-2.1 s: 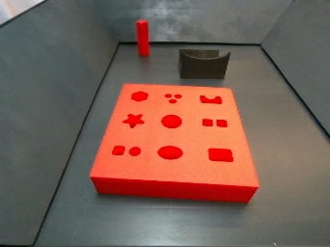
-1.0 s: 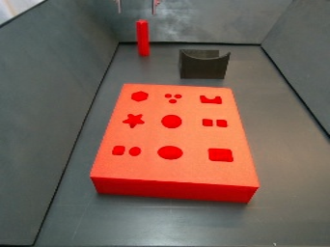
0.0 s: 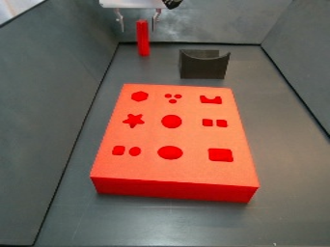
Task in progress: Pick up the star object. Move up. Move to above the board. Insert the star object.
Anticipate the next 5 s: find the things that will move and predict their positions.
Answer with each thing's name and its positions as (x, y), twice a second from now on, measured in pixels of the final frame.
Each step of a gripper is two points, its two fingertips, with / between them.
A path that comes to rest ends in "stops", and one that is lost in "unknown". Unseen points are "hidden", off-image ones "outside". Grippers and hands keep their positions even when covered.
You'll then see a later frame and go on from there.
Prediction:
red star-shaped peg: (143, 38) (143, 38) (142, 37) (142, 35) (142, 28) (144, 14) (148, 6) hidden hidden hidden hidden
gripper: (153, 31)/(126, 32) (151, 36)/(136, 36) (150, 35)/(138, 35) (148, 35)/(137, 35) (148, 25)/(136, 25) (152, 8)/(139, 8) outside outside outside outside outside

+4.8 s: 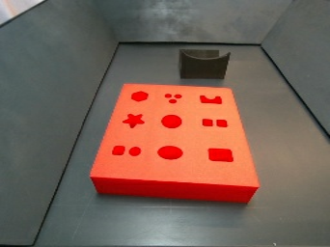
red star-shaped peg: hidden hidden hidden hidden (141, 1) (140, 22) (138, 48) (138, 67) (137, 78) (136, 90) (132, 97)
gripper: outside outside outside outside outside (155, 0)/outside (155, 51)/(130, 49) (153, 65)/(130, 63) (152, 77)/(130, 76) (150, 86)/(129, 84) (146, 94)/(124, 92)

